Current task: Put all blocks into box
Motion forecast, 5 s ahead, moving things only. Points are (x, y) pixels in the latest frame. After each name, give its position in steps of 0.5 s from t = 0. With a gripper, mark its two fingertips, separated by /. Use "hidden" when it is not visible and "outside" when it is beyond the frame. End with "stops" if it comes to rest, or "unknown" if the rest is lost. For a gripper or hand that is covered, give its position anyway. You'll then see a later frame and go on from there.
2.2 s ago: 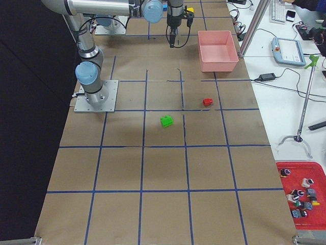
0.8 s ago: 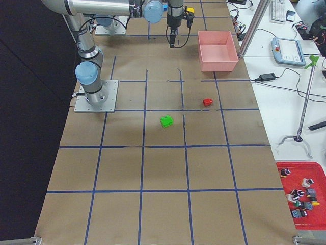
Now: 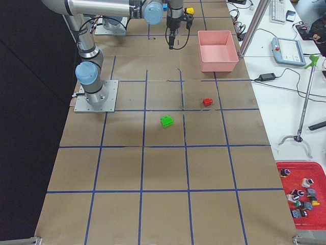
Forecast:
blue block: (167, 7) (167, 7) (167, 7) (167, 7) (167, 7) (167, 7) (167, 7) (169, 5) hidden hidden (205, 4)
robot's left gripper: outside outside outside outside/(171, 2) (170, 3)/(172, 7) (169, 7)/(171, 11) (169, 8)/(171, 11) (170, 8)/(171, 11) outside/(179, 3) outside (208, 4)/(209, 8)
robot's right gripper: (173, 40)/(171, 50) (174, 48)/(178, 58) (175, 69)/(180, 81) (171, 90)/(175, 102) (169, 106)/(173, 118) (167, 111)/(172, 124) (166, 113)/(170, 125) (164, 114)/(169, 126) (163, 115)/(168, 126) (164, 117)/(167, 125) (168, 117)/(172, 124)

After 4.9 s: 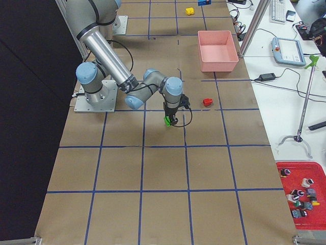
green block: (170, 120) (183, 108) (197, 95) (204, 81) (208, 65) (213, 49) hidden hidden hidden hidden (224, 48)
blue block: (204, 2) (208, 16) (212, 31) (213, 39) (212, 42) (211, 45) stops
robot's left gripper: (206, 1)/(206, 5) (215, 20)/(216, 24) (217, 35)/(218, 39) (217, 32)/(220, 38) (217, 16)/(220, 21) outside/(214, 4) outside outside/(201, 3) (193, 6)/(196, 11) (190, 8)/(193, 13) (190, 9)/(193, 14)
robot's right gripper: (167, 117)/(170, 125) (178, 110)/(183, 118) (195, 93)/(202, 99) (203, 81)/(211, 86) (207, 65)/(214, 71) (213, 43)/(217, 50) (218, 35)/(222, 42) (221, 36)/(225, 43) (221, 33)/(227, 43) (217, 27)/(223, 38) (212, 36)/(218, 45)

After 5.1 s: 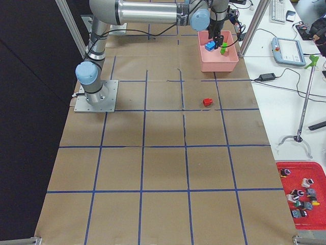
red block: (207, 102) (207, 102) (207, 102) (207, 102) (207, 102) (207, 102) (207, 102) (206, 102) (207, 100) (210, 97) (212, 94)
yellow block: hidden hidden hidden (193, 8) (202, 10) (210, 13) (213, 27) (216, 42) (218, 49) (218, 51) (219, 52)
robot's left gripper: (190, 9)/(193, 14) (190, 11)/(192, 16) (190, 11)/(192, 14) (194, 5)/(196, 8) (204, 0)/(205, 4) (211, 11)/(213, 15) (215, 29)/(219, 33) (216, 35)/(220, 40) (216, 28)/(220, 34) (206, 3)/(209, 9) outside
robot's right gripper: (211, 39)/(216, 48) (202, 60)/(206, 71) (200, 81)/(203, 91) (200, 92)/(204, 102) (204, 93)/(209, 104) (208, 93)/(213, 104) (205, 95)/(210, 106) (203, 97)/(208, 107) (204, 98)/(208, 107) (205, 101)/(207, 105) (212, 91)/(214, 95)

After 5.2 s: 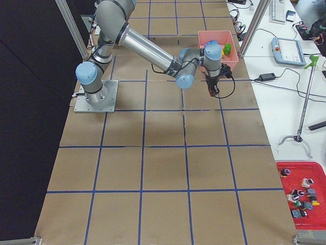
red block: (213, 92) (217, 54) (220, 48) (222, 43) (223, 43) (221, 55) (220, 60) stops
robot's right gripper: (215, 77)/(217, 81) (216, 47)/(218, 51) (216, 40)/(218, 45) (222, 33)/(226, 43) (223, 33)/(227, 43) (224, 34)/(229, 44) (215, 33)/(219, 43) (191, 21)/(194, 32) (171, 28)/(173, 38) (171, 32)/(173, 41) (171, 32)/(173, 42)

